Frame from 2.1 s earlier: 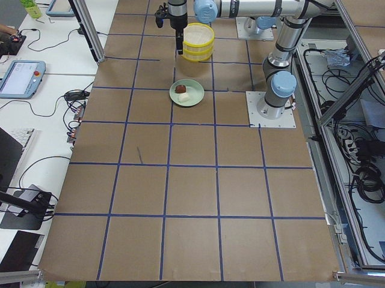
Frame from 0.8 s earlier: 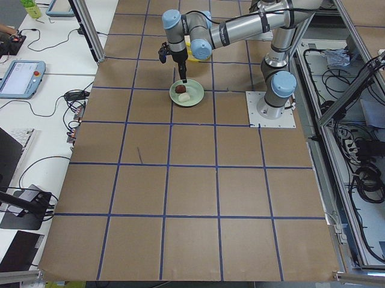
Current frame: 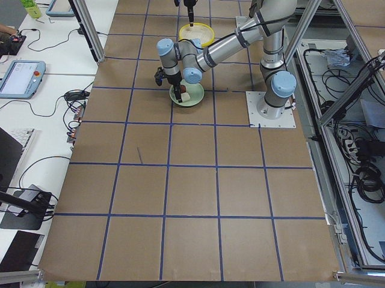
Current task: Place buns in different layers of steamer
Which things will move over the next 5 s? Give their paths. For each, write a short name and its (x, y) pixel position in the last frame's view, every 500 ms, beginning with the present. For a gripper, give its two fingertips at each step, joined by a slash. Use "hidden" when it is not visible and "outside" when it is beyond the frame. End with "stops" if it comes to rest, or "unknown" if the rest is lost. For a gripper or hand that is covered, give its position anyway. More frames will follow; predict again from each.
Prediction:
white bun: (184, 97) (185, 97) (185, 86) (184, 69) (183, 51) (183, 43) (183, 46) hidden hidden hidden hidden
yellow steamer layer: (196, 36) (196, 36) (195, 30) (193, 20) (191, 11) (189, 6) (189, 6) (190, 8) (190, 10) (190, 16) (191, 23)
left gripper: (180, 102)/(180, 96) (182, 100)/(182, 96) (182, 88)/(183, 84) (182, 69)/(184, 65) (181, 50)/(184, 47) (183, 41)/(186, 38) (185, 41)/(190, 38) (183, 57)/(186, 53) (179, 76)/(180, 72) (179, 85)/(179, 81) (180, 88)/(180, 83)
right gripper: (191, 26)/(191, 23) (192, 28)/(192, 25) outside outside outside outside outside outside (189, 4)/(189, 1) (189, 8)/(189, 5) (189, 15)/(189, 12)

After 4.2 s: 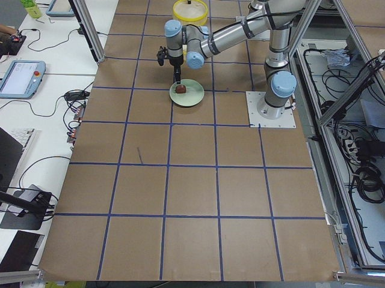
brown bun: (180, 89) (180, 89) (180, 90) (180, 90) (178, 85) (176, 80) (174, 75) (176, 53) (178, 43) (180, 39) (180, 37)
yellow steamer layer: (190, 11) (191, 19) (191, 26) (192, 34) (192, 35) (193, 37) stops
left gripper: (178, 84)/(178, 79) (179, 86)/(179, 82) (181, 89)/(181, 84) (182, 91)/(182, 87) (181, 86)/(181, 82) (179, 81)/(179, 77) (177, 75)/(177, 72) (180, 52)/(182, 48) (182, 41)/(186, 37) (185, 36)/(189, 33) (186, 34)/(190, 31)
right gripper: (189, 4)/(189, 1) (189, 11)/(189, 8) (189, 18)/(189, 15) (188, 25)/(188, 22) (188, 27)/(188, 23) (189, 27)/(189, 24) (189, 28)/(189, 25) outside outside outside outside

